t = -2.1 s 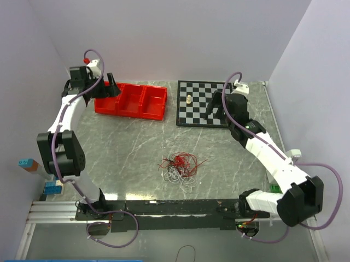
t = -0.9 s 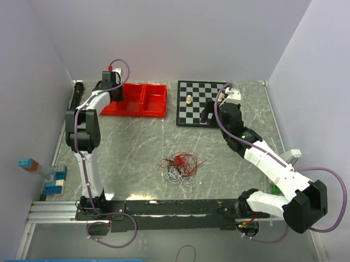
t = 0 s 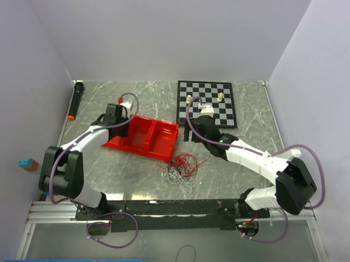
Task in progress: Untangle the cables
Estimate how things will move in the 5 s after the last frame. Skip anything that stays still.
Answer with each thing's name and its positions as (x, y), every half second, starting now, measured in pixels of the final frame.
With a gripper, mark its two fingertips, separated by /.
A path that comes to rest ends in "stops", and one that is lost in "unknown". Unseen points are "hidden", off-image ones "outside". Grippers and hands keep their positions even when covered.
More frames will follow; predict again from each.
red three-compartment bin: (141, 137) (143, 141) (145, 138) (150, 137) (155, 138) (159, 140) (164, 140) stops
red cable: (182, 163) (185, 166) (187, 167) (189, 169) (191, 172) (193, 174) (192, 175) (188, 174) (185, 172) stops
white cable: (179, 178) (184, 183) (184, 183) (183, 183) (182, 184) (181, 184) (180, 185) (176, 186) stops
black cable: (174, 166) (178, 171) (179, 171) (181, 171) (182, 173) (184, 174) (183, 175) (178, 173) stops
robot's left gripper: (124, 132)/(128, 133) (126, 139)/(136, 141) (104, 118)/(118, 120) (108, 135)/(119, 137) (119, 141)/(129, 146) (120, 142)/(130, 147) (125, 146)/(134, 152) (127, 135)/(139, 144) (150, 145)/(158, 157) (164, 160)/(169, 174) (170, 167)/(172, 171)
robot's right gripper: (186, 132)/(201, 131) (174, 142)/(189, 140) (179, 138)/(184, 138) (188, 134)/(202, 135) (193, 151)/(207, 152) (191, 161)/(198, 161) (186, 172)/(194, 172) (174, 166)/(181, 164) (187, 169)/(194, 168) (191, 171)/(198, 169) (190, 171)/(199, 168)

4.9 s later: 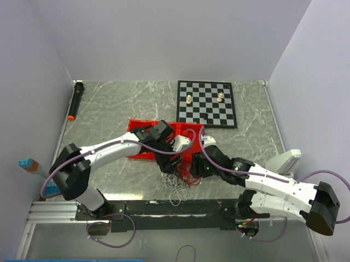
red cable: (185, 172) (185, 172) (189, 174) (190, 173) (187, 174) (181, 170) (180, 170) (180, 169) (170, 156) (146, 146) (138, 152)
white cable: (176, 186) (176, 185) (176, 185) (177, 185) (176, 185) (174, 184) (173, 184) (174, 182) (177, 179) (173, 173) (154, 172)
black cable: (177, 173) (177, 173) (178, 174) (178, 175) (176, 175) (173, 174) (173, 174) (173, 173) (173, 171) (166, 169) (149, 171)
robot's left gripper: (169, 163)/(173, 174) (172, 163)/(172, 163) (170, 155)/(170, 155) (170, 139)/(170, 139) (163, 133)/(163, 133) (159, 126)/(159, 126) (155, 125)/(155, 125) (154, 122)/(154, 122) (117, 60)/(117, 60) (103, 44)/(103, 44) (133, 62)/(133, 62)
robot's right gripper: (190, 171)/(199, 169) (189, 172)/(200, 169) (180, 165)/(193, 159) (166, 157)/(179, 152) (180, 161)/(194, 155) (179, 189)/(184, 183) (179, 197)/(185, 190) (181, 188)/(181, 188) (200, 185)/(200, 185) (200, 181)/(208, 179) (161, 167)/(174, 156)

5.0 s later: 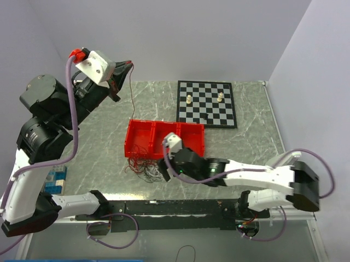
red cable: (138, 152) (137, 153) (132, 148) (126, 146) (130, 159) (130, 159) (130, 160) (133, 160) (133, 160) (138, 162) (144, 166)
white cable: (154, 172) (157, 171) (160, 173) (165, 185) (167, 185) (168, 185) (168, 184) (168, 184) (168, 184) (169, 183) (170, 182)
black cable: (148, 171) (149, 172) (150, 174) (156, 183) stops
robot's left gripper: (132, 63)/(132, 63) (125, 64)/(125, 64) (96, 44)/(96, 44) outside outside outside outside (56, 3)/(56, 3) outside (55, 18)/(55, 18) (109, 71)/(109, 71)
robot's right gripper: (159, 168)/(172, 156) (126, 152)/(139, 139) (131, 160)/(139, 152) (156, 176)/(161, 170) (180, 183)/(184, 180) (158, 166)/(170, 155) (133, 173)/(140, 161) (126, 175)/(131, 165) (126, 180)/(130, 173) (130, 166)/(130, 166) (131, 140)/(131, 140)

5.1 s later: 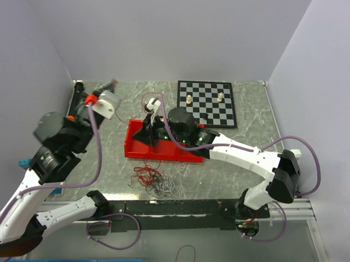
robot's left gripper: (118, 80)/(118, 80) (122, 100)/(122, 100) (114, 97)/(114, 97) (120, 93)/(120, 93) (116, 92)/(116, 92) (115, 97)/(115, 97) (97, 77)/(97, 77) (105, 89)/(105, 89) (121, 100)/(121, 100) (128, 115)/(128, 115) (133, 122)/(133, 122)
robot's right gripper: (132, 136)/(132, 136) (127, 135)/(131, 132) (135, 141)/(145, 136) (153, 145)/(163, 140) (157, 143)/(166, 140) (160, 146)/(170, 143) stops

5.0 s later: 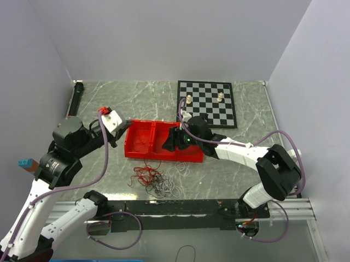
red cable: (145, 171) (145, 172) (145, 172) (145, 172) (145, 172) (145, 172) (145, 172) (145, 172) (144, 173) (154, 175) (155, 175)
white cable: (171, 182) (171, 182) (171, 182) (171, 182) (171, 182) (171, 182) (170, 183) (169, 184) (171, 188) (182, 186) (182, 186)
black cable: (157, 185) (157, 185) (157, 185) (157, 185) (157, 185) (157, 185) (157, 185) (157, 185) (159, 186) (171, 186) (172, 186)
robot's left gripper: (133, 122)/(133, 122) (136, 115)/(136, 115) (142, 123)/(142, 123) (146, 132)/(146, 132) (145, 130)/(145, 130) (140, 130)/(147, 137) (139, 130)/(144, 149) (142, 154)/(141, 171) (142, 162)/(141, 171) (147, 163)/(145, 173) (149, 149)/(150, 160)
robot's right gripper: (163, 146)/(172, 143) (164, 146)/(173, 144) (165, 145)/(173, 143) (165, 145)/(174, 143) (166, 143)/(174, 141) (166, 143)/(174, 141) (166, 148)/(176, 144) (161, 176)/(167, 170) (174, 185)/(174, 185) (191, 183)/(193, 182) (188, 175)/(192, 173)

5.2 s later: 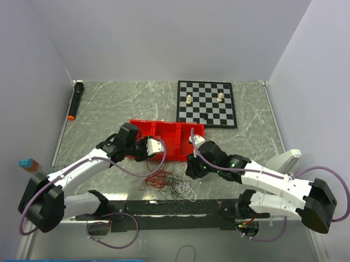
red cable: (155, 176) (155, 176) (156, 176) (156, 176) (156, 176) (156, 176) (156, 175) (157, 173) (159, 167) (159, 160) (159, 152)
robot's left gripper: (152, 149)/(153, 156) (153, 154)/(152, 164) (153, 136)/(154, 153) (153, 134)/(155, 154) (152, 145)/(153, 163) (155, 152)/(155, 169) (157, 160)/(156, 161) (162, 147)/(162, 147) (160, 142)/(160, 142) (157, 116)/(157, 116) (147, 103)/(147, 103)
robot's right gripper: (186, 173)/(191, 170) (184, 169)/(188, 167) (182, 166)/(186, 163) (181, 162)/(185, 160) (181, 162)/(185, 159) (180, 162)/(184, 160) (179, 162)/(183, 159) (176, 161)/(181, 158) (167, 159)/(178, 151) (159, 161)/(168, 152) (169, 154)/(182, 148)

